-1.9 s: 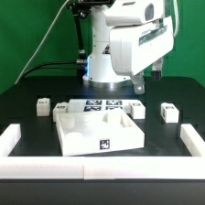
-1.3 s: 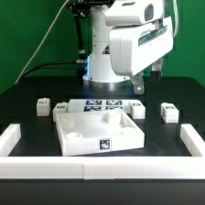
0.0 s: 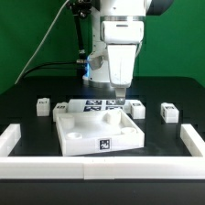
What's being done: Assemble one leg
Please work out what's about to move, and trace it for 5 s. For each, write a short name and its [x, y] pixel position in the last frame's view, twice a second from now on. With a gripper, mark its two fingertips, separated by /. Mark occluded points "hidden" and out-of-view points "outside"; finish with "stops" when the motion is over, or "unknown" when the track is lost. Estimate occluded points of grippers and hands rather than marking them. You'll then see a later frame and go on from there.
white square tabletop: [98, 131] [98, 131] [98, 131] [98, 131] [99, 132] [100, 133] [113, 138] [142, 145] [151, 147] stops
gripper: [121, 103]/[120, 95] [104, 108]/[99, 100] [97, 121]/[91, 111] [100, 124]/[94, 113] [97, 118]/[96, 117] [97, 118]/[96, 117] [113, 121]/[113, 120] [142, 128]/[142, 127] [151, 130]/[151, 129] [152, 133]/[149, 126] [152, 135]/[148, 124]

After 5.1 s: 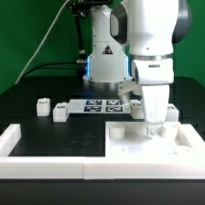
gripper: [152, 135]/[148, 123] [153, 106]/[156, 98] [150, 105]/[159, 98] [149, 105]/[172, 101] [158, 106]/[184, 104] [155, 104]/[181, 103] [155, 104]/[180, 103] [155, 108]/[180, 107] [158, 109]/[178, 108] [162, 109]/[173, 109] [162, 104]/[173, 104]

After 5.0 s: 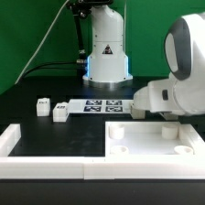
white table leg with tags: [169, 110] [166, 96] [171, 98] [177, 93] [183, 94] [184, 99] [181, 106] [178, 112] [182, 116] [189, 124] [188, 129]
gripper: [162, 104]/[173, 104] [159, 91]/[171, 92] [163, 93]/[175, 94] [168, 89]/[181, 89] [172, 91]/[185, 90] [174, 99]/[188, 97] [170, 103]/[184, 101] [166, 108]/[180, 106] [169, 112]/[184, 110] [177, 121]/[191, 119] [177, 123]/[191, 122]

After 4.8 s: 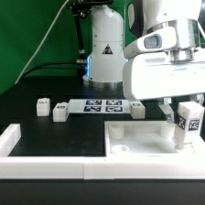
white table leg with tags: [189, 127] [187, 132] [187, 132] [187, 132] [187, 132] [187, 132] [187, 132] [187, 132] [181, 133] [180, 133] [183, 133]
gripper: [177, 122]/[191, 120] [175, 129]/[189, 127] [170, 129]/[194, 126] [169, 124]/[200, 120] [169, 117]/[200, 113] [166, 121]/[197, 115] [170, 122]/[202, 114] [164, 127]/[196, 118] [170, 124]/[189, 119] [172, 124]/[187, 120] [176, 122]/[194, 123]

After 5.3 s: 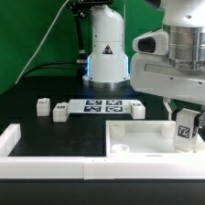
gripper: [179, 120]/[195, 124] [182, 119]/[194, 126] [176, 116]/outside [171, 123]/outside [171, 127]/[203, 120] [180, 125]/[195, 122] [178, 123]/[196, 125] [179, 122]/[193, 128] [180, 121]/[191, 129] [169, 120]/[203, 130] [168, 124]/outside

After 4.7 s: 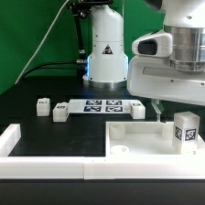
gripper: [167, 122]/outside [169, 126]/outside [177, 126]/[195, 123] [177, 125]/[195, 125] [180, 123]/[195, 128] [182, 122]/[194, 129] [174, 120]/outside [171, 124]/outside [172, 128]/[202, 124] [179, 126]/[196, 125] [178, 124]/[195, 128]

